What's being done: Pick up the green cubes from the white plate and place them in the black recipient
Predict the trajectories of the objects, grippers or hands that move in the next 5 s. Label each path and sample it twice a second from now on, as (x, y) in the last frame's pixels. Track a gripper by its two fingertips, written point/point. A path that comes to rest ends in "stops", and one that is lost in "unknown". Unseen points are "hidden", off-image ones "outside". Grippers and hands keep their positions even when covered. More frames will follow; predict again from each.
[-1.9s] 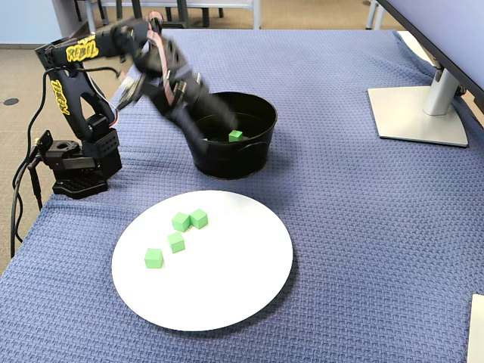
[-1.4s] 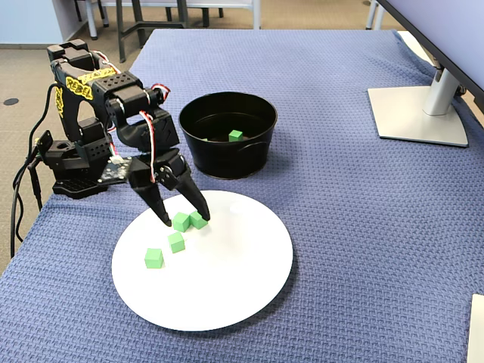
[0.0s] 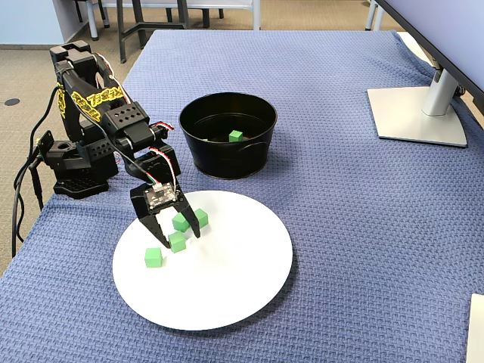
green cube: (177, 242) (176, 227) (175, 211) (197, 143) (211, 109) (213, 125) (214, 141) stops
gripper: (174, 252)/(190, 246) (174, 249)/(177, 248) (173, 217)/(176, 216) (206, 120)/(209, 118) (212, 116)/(226, 107) (220, 120)/(240, 107) (188, 205)/(210, 196) (178, 227)/(201, 216) (187, 233)/(206, 223) (192, 230)/(210, 220) (193, 232)/(209, 223)

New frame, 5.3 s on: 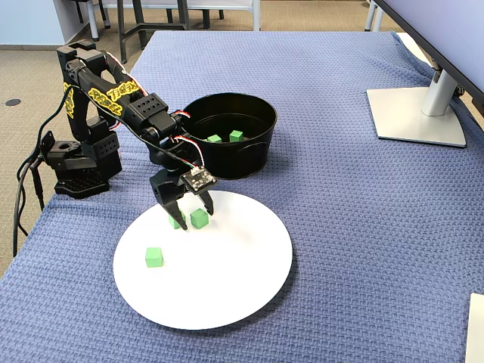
green cube: (199, 219) (193, 221) (192, 189) (199, 127) (224, 116) (238, 143) stops
gripper: (190, 232)/(206, 224) (192, 232)/(194, 230) (189, 202)/(192, 200) (203, 118)/(206, 116) (223, 115)/(233, 108) (218, 110)/(244, 88) (170, 204)/(204, 190) (149, 247)/(182, 234) (158, 238)/(186, 227) (159, 234)/(184, 223) (163, 236)/(182, 227)

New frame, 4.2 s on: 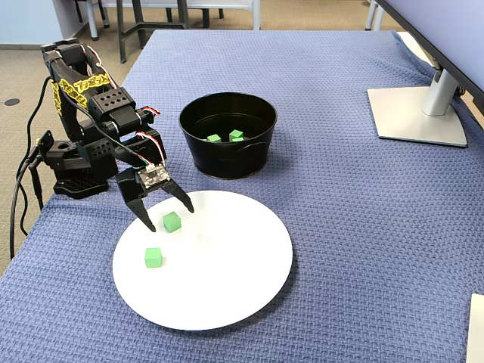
green cube: (172, 222) (170, 223) (168, 225) (168, 214) (171, 182) (193, 131) hidden hidden hidden hidden hidden
gripper: (159, 235)/(187, 223) (161, 233)/(184, 223) (164, 236)/(178, 229) (163, 235)/(166, 234) (161, 216)/(164, 215) (190, 123)/(193, 122) (228, 114)/(230, 112) (224, 105)/(253, 84) (162, 215)/(181, 214) (147, 256)/(168, 262) (149, 252)/(166, 260)

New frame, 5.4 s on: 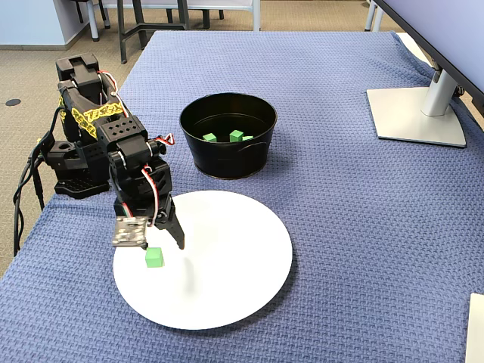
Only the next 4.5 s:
green cube: (154, 258) (157, 258) (157, 258) (155, 257) (153, 251) (156, 205) (186, 128) (209, 105) hidden hidden
gripper: (150, 254)/(172, 254) (152, 258)/(175, 254) (148, 265)/(162, 263) (150, 269)/(167, 267) (151, 269)/(154, 268) (151, 214)/(154, 214) (189, 120)/(192, 119) (217, 118)/(233, 109) (210, 113)/(221, 106) (167, 146)/(167, 146)

